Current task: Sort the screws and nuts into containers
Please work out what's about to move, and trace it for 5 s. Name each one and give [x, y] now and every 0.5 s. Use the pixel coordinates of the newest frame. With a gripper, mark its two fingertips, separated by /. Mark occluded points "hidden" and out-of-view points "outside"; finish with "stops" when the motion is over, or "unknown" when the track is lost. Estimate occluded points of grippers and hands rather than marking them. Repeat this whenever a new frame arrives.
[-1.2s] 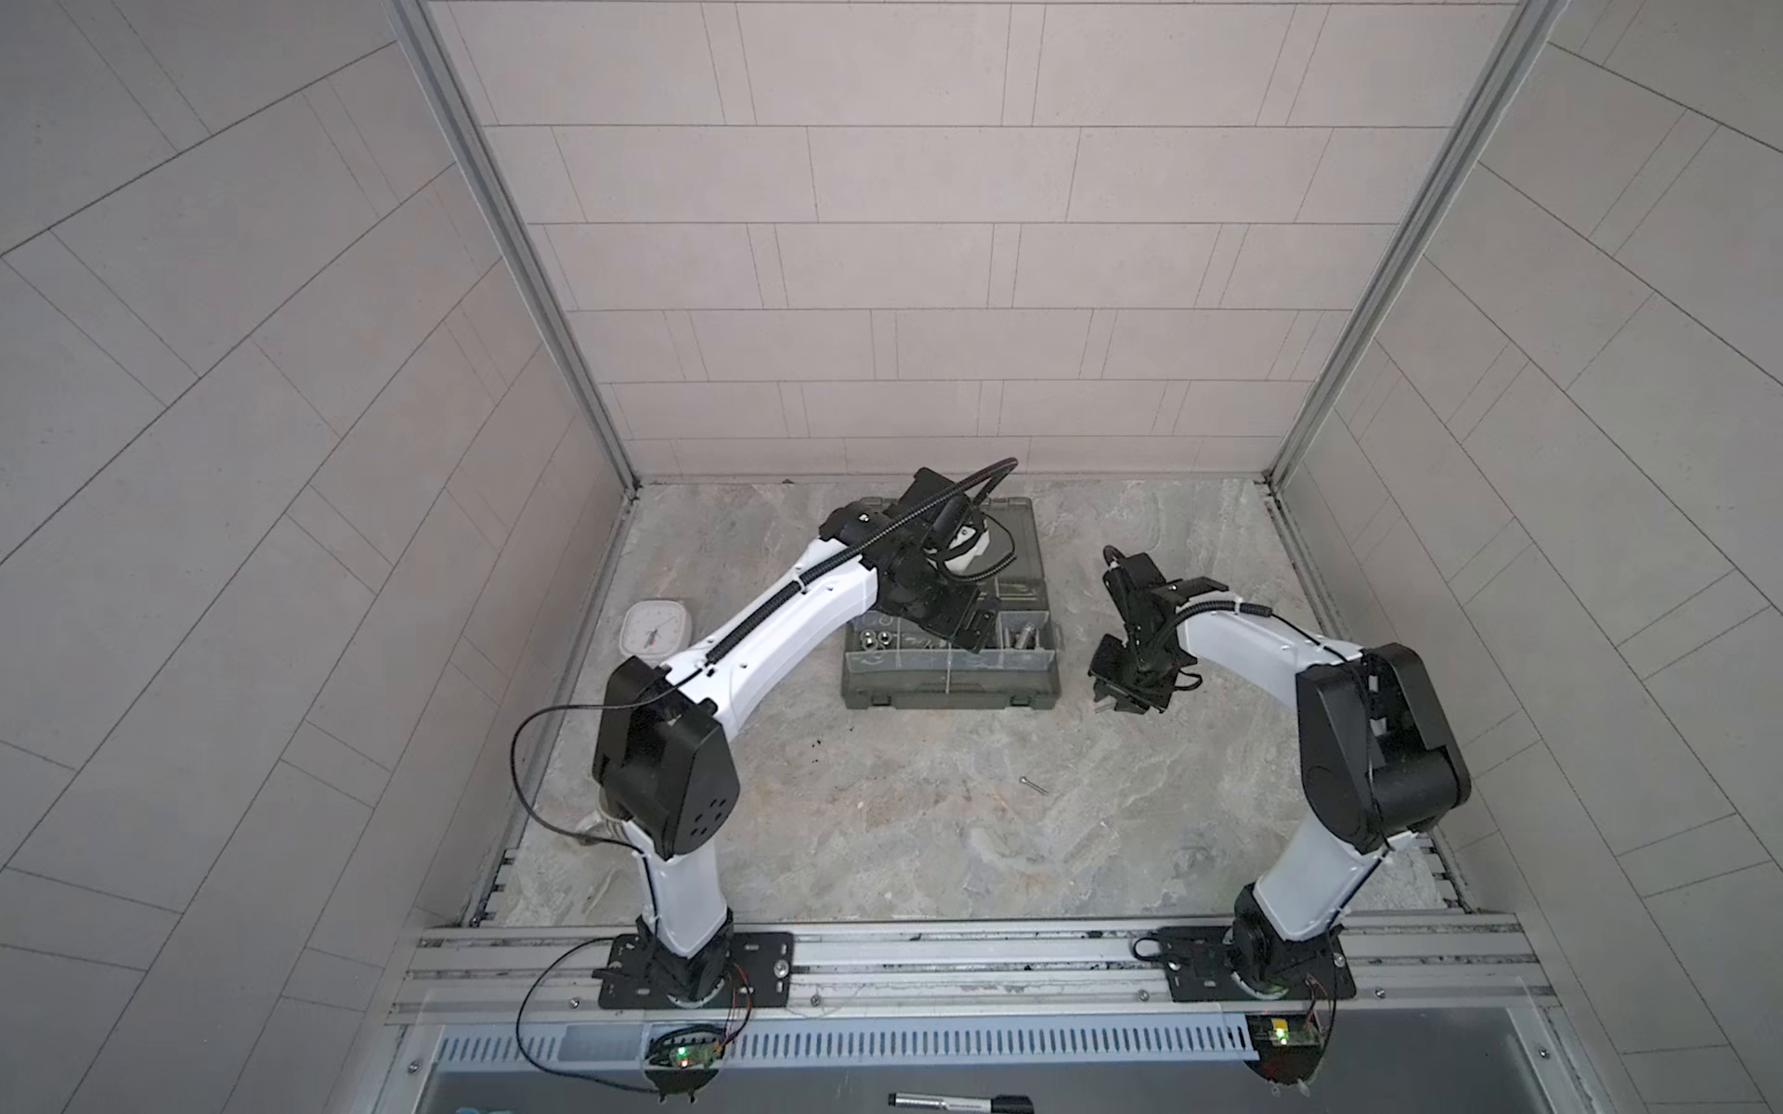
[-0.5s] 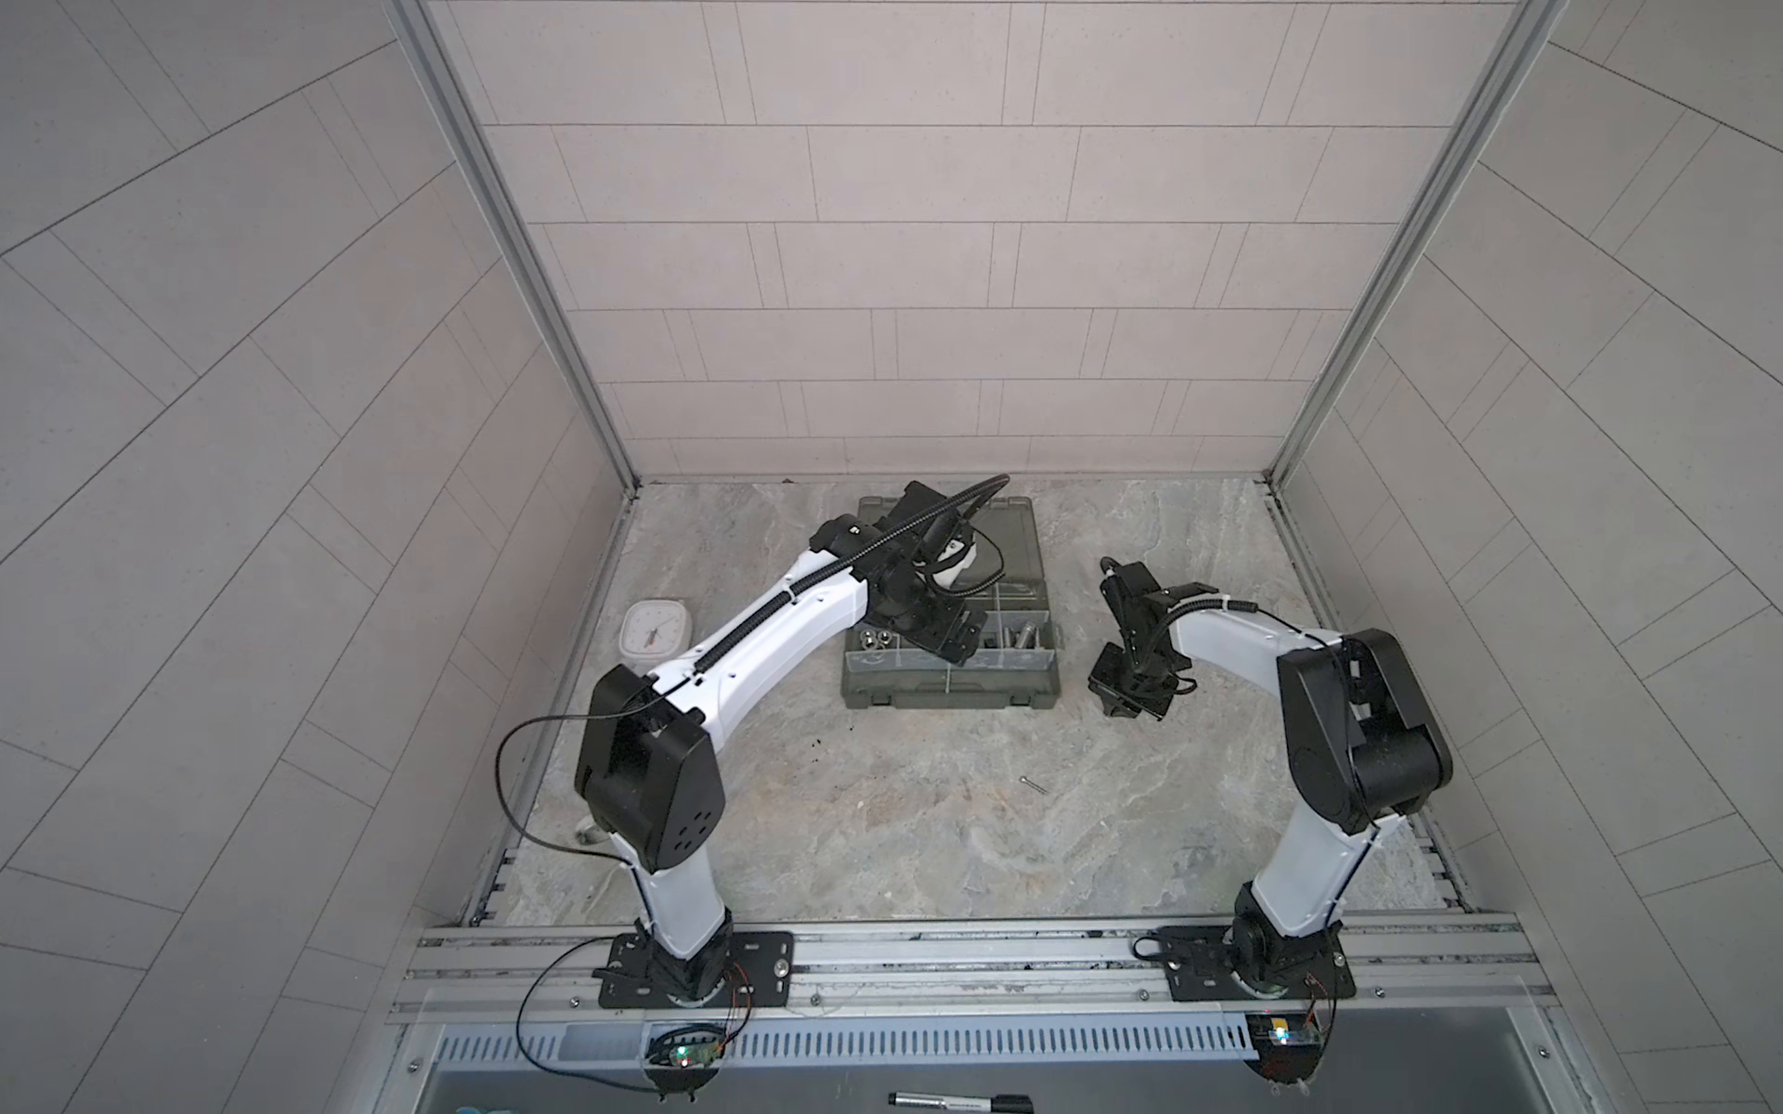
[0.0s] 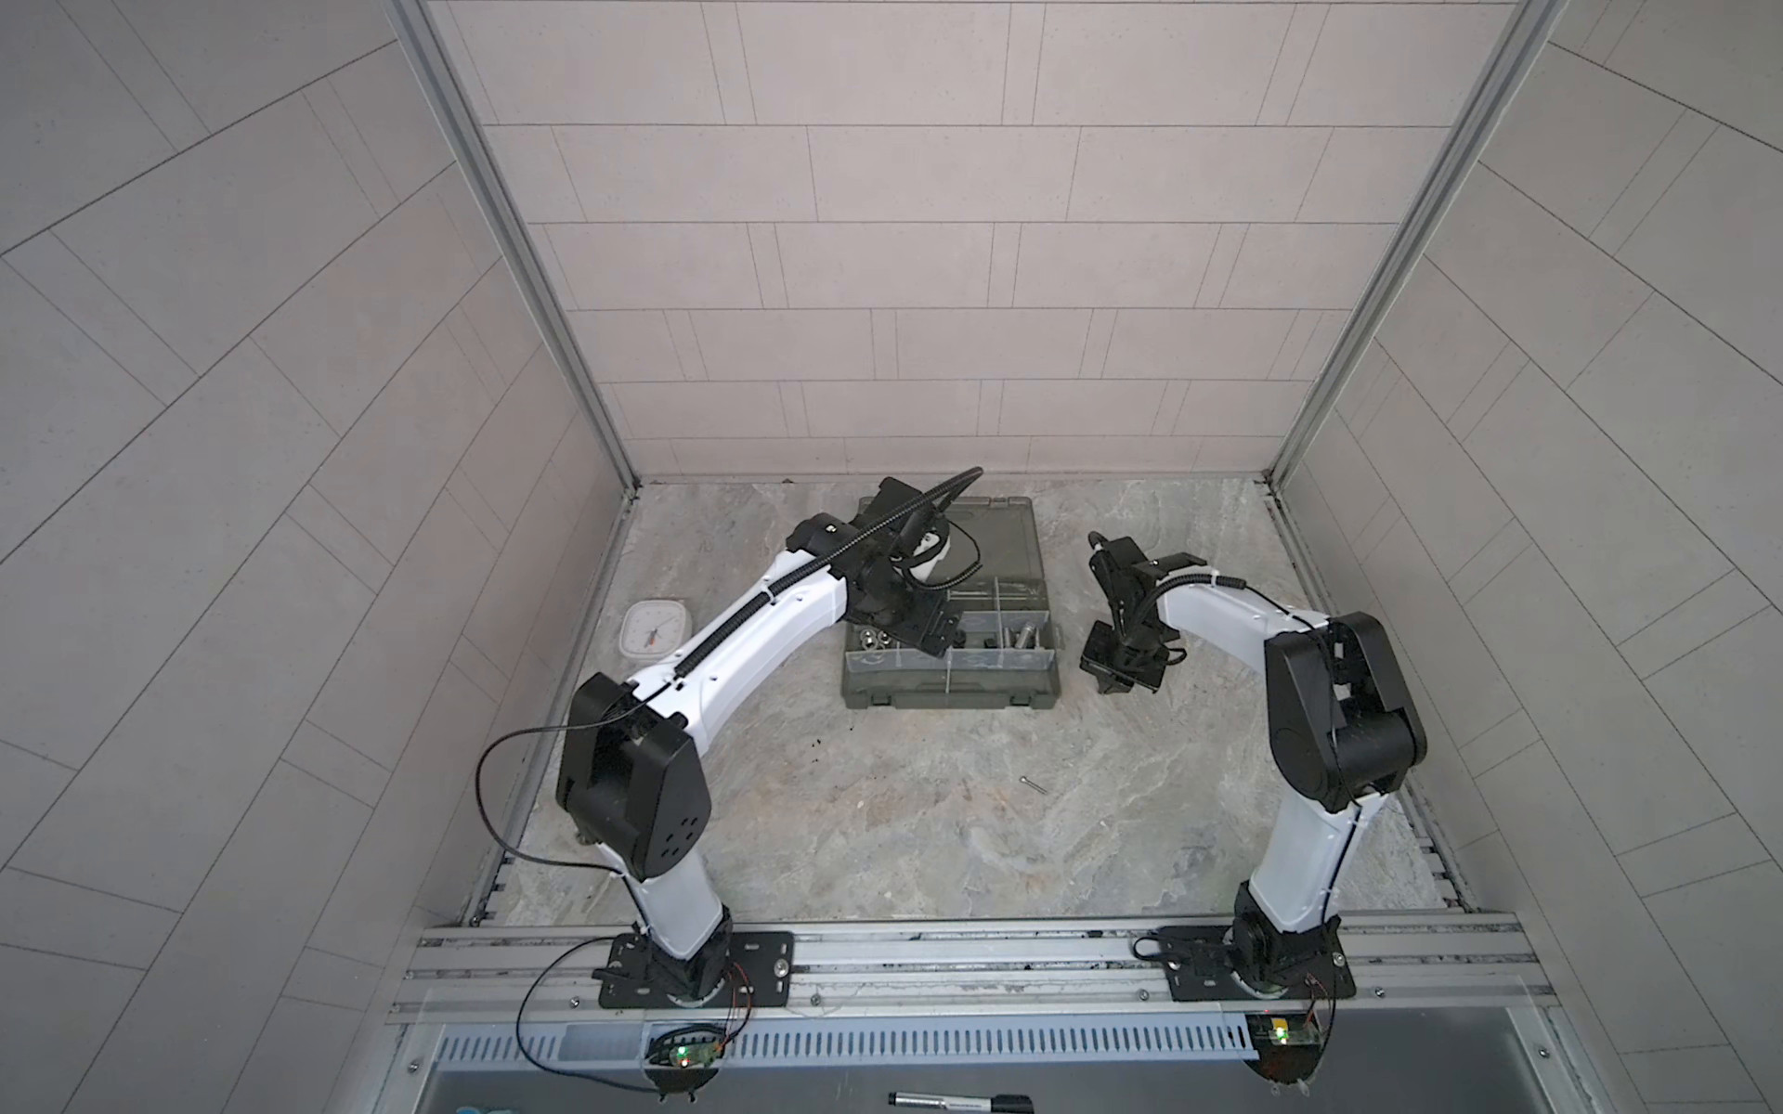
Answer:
left gripper: [939, 654]/[953, 635] [894, 646]/[903, 624] [871, 656]/[876, 631] [856, 667]/[860, 639] [856, 671]/[859, 643] [874, 678]/[877, 655] [872, 741]/[875, 716] [857, 752]/[860, 724] [855, 746]/[857, 719] [861, 715]/[861, 689] [849, 673]/[849, 646]
right gripper: [1095, 685]/[1114, 691] [1028, 624]/[1046, 629] [973, 612]/[990, 617] [947, 619]/[963, 625] [963, 654]/[980, 659] [1028, 722]/[1045, 727] [1030, 766]/[1047, 771] [1028, 781]/[1041, 786] [1020, 771]/[1034, 774] [983, 702]/[997, 707] [926, 654]/[940, 657]

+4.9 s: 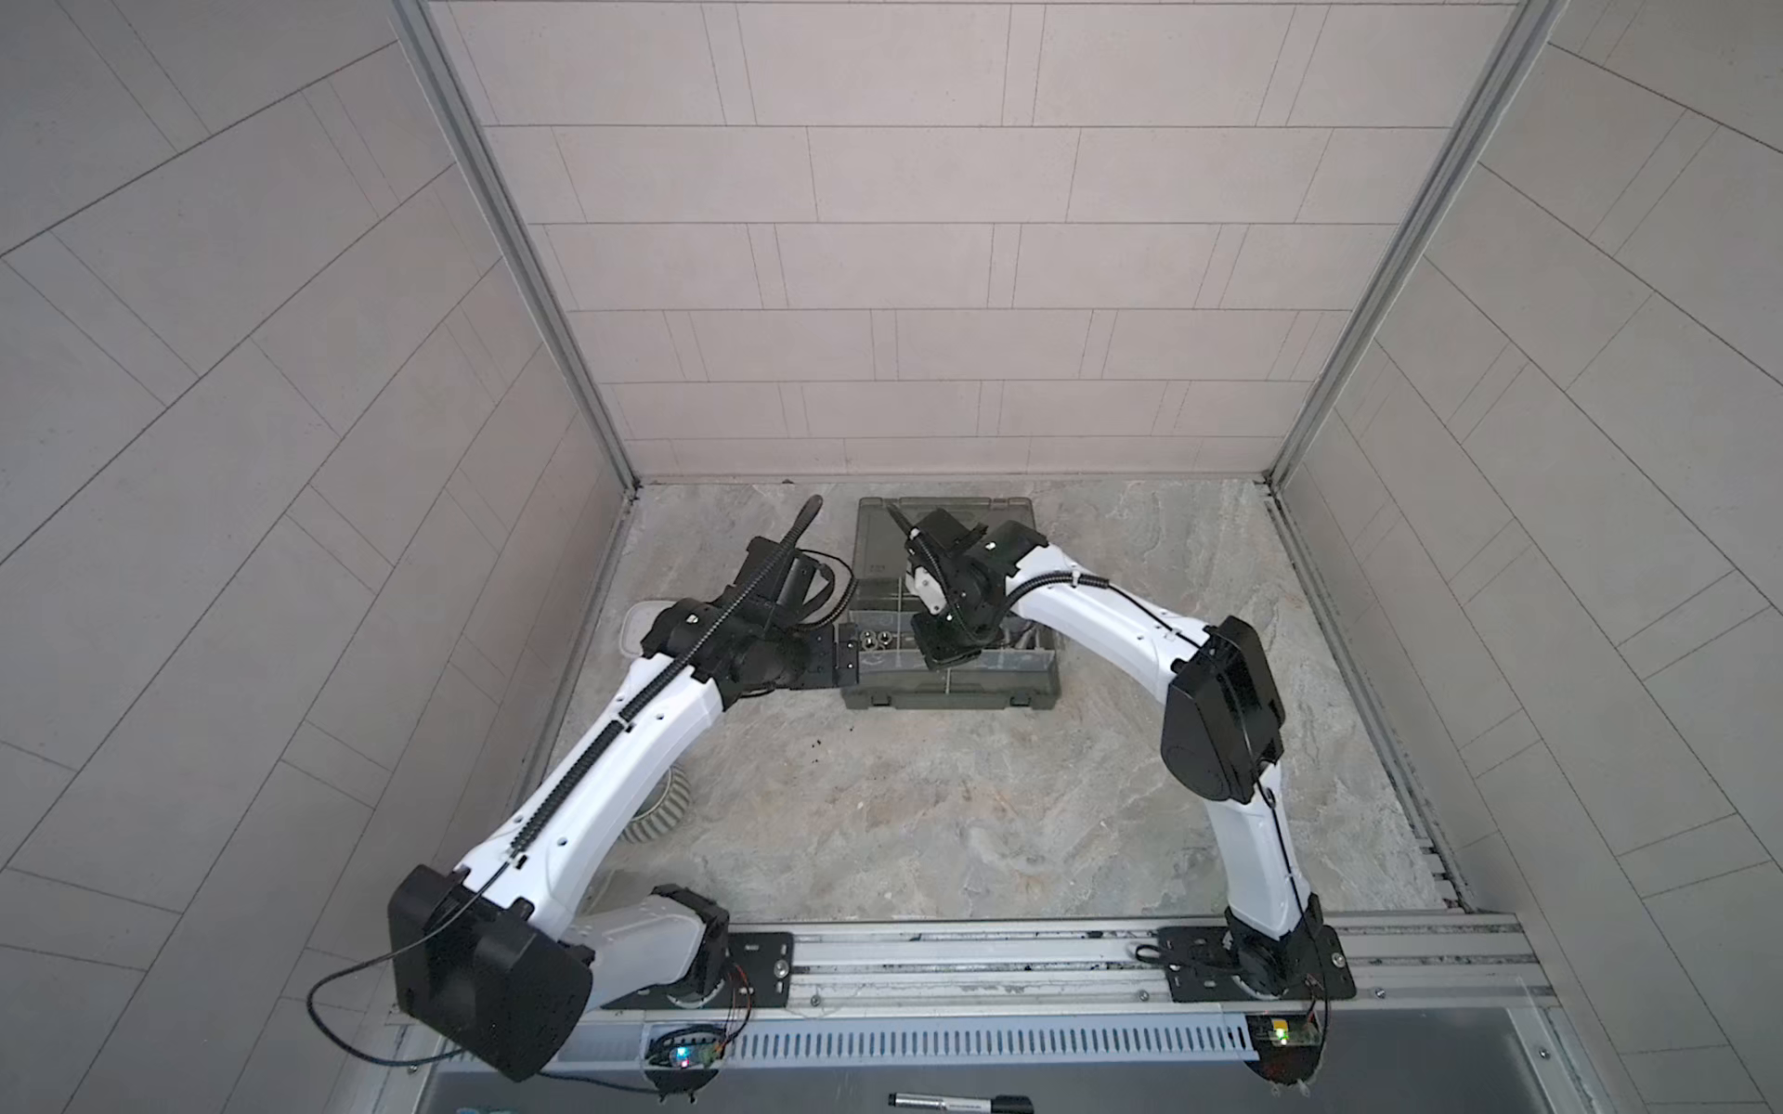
left gripper: [850, 677]/[850, 649] [847, 657]/[847, 632] [847, 646]/[847, 621] [836, 643]/[836, 618] [804, 663]/[813, 643] [770, 657]/[788, 644] [759, 659]/[778, 648] stops
right gripper: [928, 660]/[942, 663] [919, 632]/[933, 635] [919, 628]/[936, 633] [988, 604]/[1001, 614] [1064, 628]/[1073, 650] [1143, 622]/[1147, 647] [1159, 647]/[1162, 672] [1160, 648]/[1162, 673] [1148, 646]/[1150, 671] stops

